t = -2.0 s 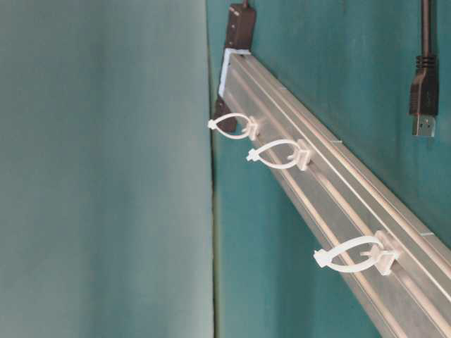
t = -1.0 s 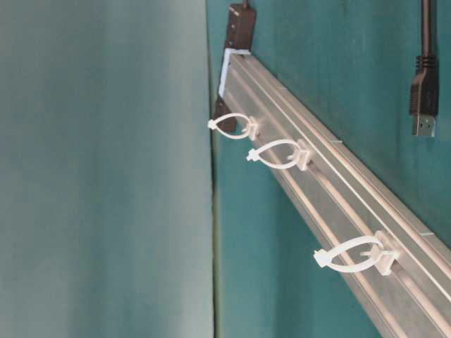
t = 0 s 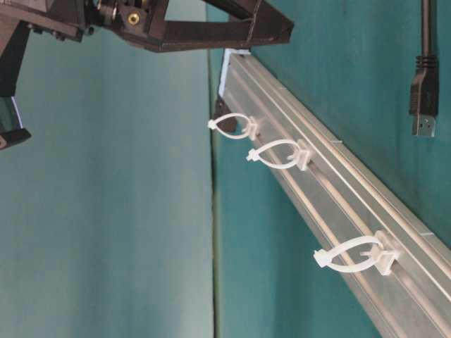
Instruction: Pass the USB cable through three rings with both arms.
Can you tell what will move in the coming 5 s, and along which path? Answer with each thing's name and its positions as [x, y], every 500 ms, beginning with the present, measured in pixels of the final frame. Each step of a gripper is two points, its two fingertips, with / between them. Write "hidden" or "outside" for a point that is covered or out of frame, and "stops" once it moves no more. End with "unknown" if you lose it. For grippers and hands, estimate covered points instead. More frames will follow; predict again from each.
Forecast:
black USB cable: [425, 76] [425, 76] [425, 76] [425, 76] [427, 76] [427, 76] [332, 72] [235, 69] [78, 72] [27, 76] [53, 56]
right gripper: [292, 27]/[268, 37] [324, 27]/[283, 48] [436, 24]/[376, 48] [450, 21]/[407, 44] [450, 22]/[422, 38] [448, 22]/[436, 31] [359, 19]/[348, 28] [267, 16]/[259, 25] [106, 30]/[101, 38] [50, 46]/[46, 53] [69, 27]/[66, 34]

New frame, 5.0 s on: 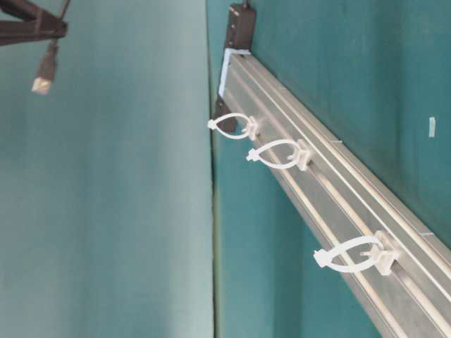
black USB cable: [51, 56] [122, 59] [166, 52] [201, 58] [217, 63] [220, 66] [226, 73] [231, 84] [233, 89] [233, 90] [233, 94]
right gripper: [67, 27]/[64, 33] [130, 42]/[126, 49] [173, 55]/[169, 63] [208, 65]/[204, 73] [225, 75]/[220, 83] [229, 84]/[224, 92] [234, 98]/[230, 105] [238, 109]/[233, 118] [239, 114]/[233, 122] [239, 114]/[233, 122] [239, 120]/[233, 128]
left gripper: outside outside outside outside outside outside outside outside outside [107, 206]/[118, 223] [205, 182]/[202, 200]

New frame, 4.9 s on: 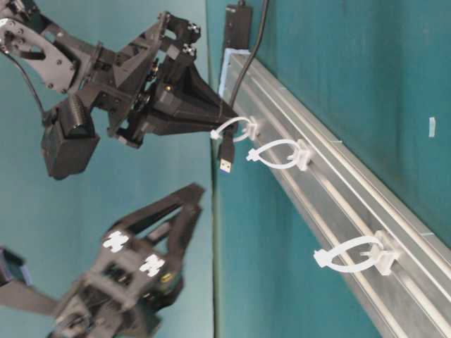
black USB cable: [233, 94] [233, 94] [233, 94] [233, 94] [233, 94] [235, 94] [239, 94] [243, 94] [241, 97] stops
right gripper: [239, 120]/[233, 128] [239, 120]/[233, 128] [239, 120]/[233, 128] [239, 120]/[233, 128] [238, 120]/[233, 129] [237, 116]/[228, 126] [232, 104]/[217, 120] [228, 92]/[206, 113] [217, 108]/[191, 129] [216, 122]/[190, 141] [230, 132]/[218, 142]
left gripper: [199, 187]/[198, 207] [226, 161]/[221, 173] [236, 150]/[225, 158] [234, 149]/[225, 157] [233, 148]/[225, 155] [233, 148]/[226, 153] [234, 147]/[228, 153] [236, 146]/[230, 152] [233, 160]/[229, 168] [223, 160]/[225, 169] [223, 159]/[225, 168]

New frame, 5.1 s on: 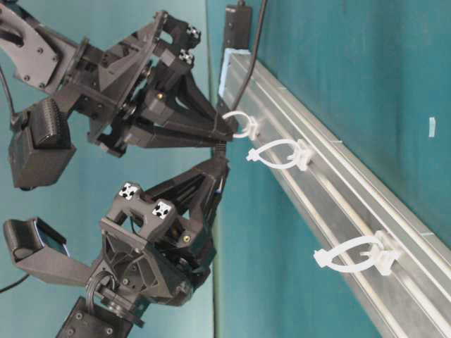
black USB cable: [239, 99] [239, 99] [238, 103] [242, 90] [244, 80] [244, 82] [245, 90] [246, 99] [247, 109] [247, 113] [247, 113]
right gripper: [233, 134]/[225, 142] [231, 136]/[226, 144] [234, 133]/[228, 141] [253, 120]/[247, 128] [271, 110]/[265, 119] [278, 113]/[271, 121] [282, 121]/[275, 130] [282, 131]/[274, 140] [283, 142]/[274, 150] [283, 147]/[274, 155] [283, 146]/[274, 154]
left gripper: [223, 159]/[225, 168] [221, 160]/[223, 169] [253, 200]/[249, 222] [204, 266]/[209, 279] [159, 321]/[172, 326] [133, 327]/[149, 328] [126, 328]/[143, 329] [128, 328]/[146, 329] [130, 328]/[148, 329] [138, 320]/[158, 325] [163, 288]/[183, 297]

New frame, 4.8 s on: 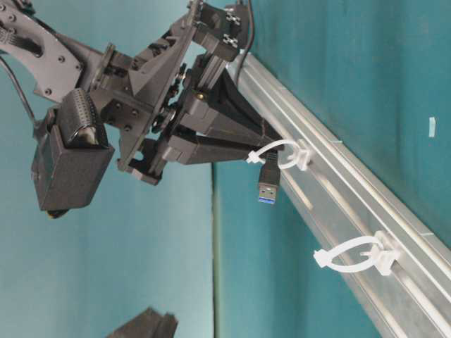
black USB cable: [247, 113] [247, 113] [247, 113] [247, 113] [247, 113] [247, 113] [247, 114] [245, 115] [243, 117] [244, 123] [248, 129]
right gripper: [283, 146]/[274, 154] [283, 146]/[274, 154] [283, 146]/[274, 154] [283, 146]/[274, 154] [283, 146]/[274, 154] [284, 145]/[275, 154] [284, 143]/[273, 153] [277, 133]/[256, 154] [270, 123]/[239, 154] [259, 134]/[227, 162] [275, 156]/[238, 186]
left gripper: [151, 309]/[172, 317] [183, 251]/[202, 262] [246, 193]/[250, 207] [280, 164]/[271, 179] [284, 163]/[272, 174] [285, 168]/[273, 175] [289, 173]/[277, 180] [292, 176]/[280, 183] [296, 179]/[284, 186] [297, 202]/[285, 208] [285, 219]/[273, 226]

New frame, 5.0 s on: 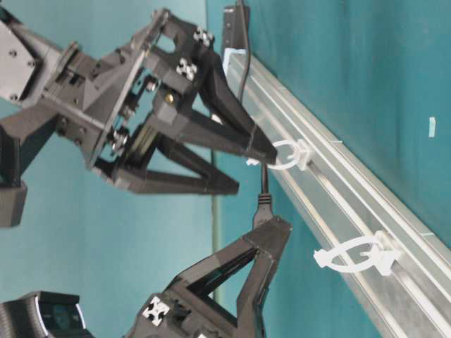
black USB cable: [248, 130] [249, 131] [249, 131] [250, 132] [256, 138] [269, 141] [281, 152] [290, 163] [298, 182] [300, 190] [296, 190]
right gripper: [276, 158]/[238, 187] [280, 180]/[258, 194] [279, 180]/[270, 188] [280, 183]/[271, 191] [290, 176]/[282, 186] [311, 169]/[303, 180] [326, 180]/[319, 190] [344, 194]/[336, 205] [358, 227]/[348, 239] [363, 238]/[351, 252] [356, 238]/[344, 252]
left gripper: [285, 220]/[273, 227] [288, 228]/[276, 234] [289, 230]/[277, 236] [284, 234]/[269, 241] [263, 299]/[270, 304] outside outside outside outside outside outside

